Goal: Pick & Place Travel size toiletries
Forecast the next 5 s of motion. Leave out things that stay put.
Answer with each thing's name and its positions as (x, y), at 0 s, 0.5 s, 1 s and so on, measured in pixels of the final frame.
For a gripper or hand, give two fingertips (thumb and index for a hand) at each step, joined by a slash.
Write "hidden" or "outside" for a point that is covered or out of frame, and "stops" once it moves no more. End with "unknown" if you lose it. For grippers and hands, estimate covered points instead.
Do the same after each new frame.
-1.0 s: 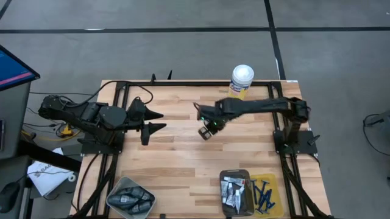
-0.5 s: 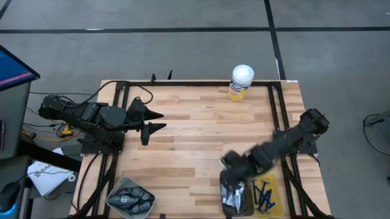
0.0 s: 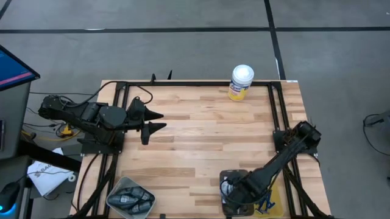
robot's left gripper: (164, 116)/(167, 124) (159, 113)/(161, 120) (130, 95)/(128, 100) (125, 102)/(121, 111) (134, 121)/(129, 128) (152, 138)/(148, 144) stops
robot's right gripper: (241, 195)/(244, 192) (238, 187)/(244, 178) (250, 135)/(251, 127) (280, 114)/(275, 105) (265, 133)/(260, 125) (256, 145)/(252, 137) (252, 150)/(248, 140) stops

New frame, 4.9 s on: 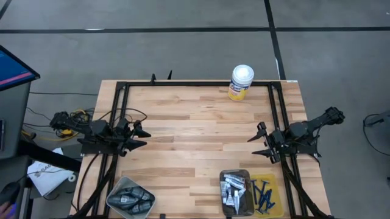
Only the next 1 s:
human hand: (1, 206)/(9, 202) (1, 200)/(12, 198) (1, 193)/(16, 194)

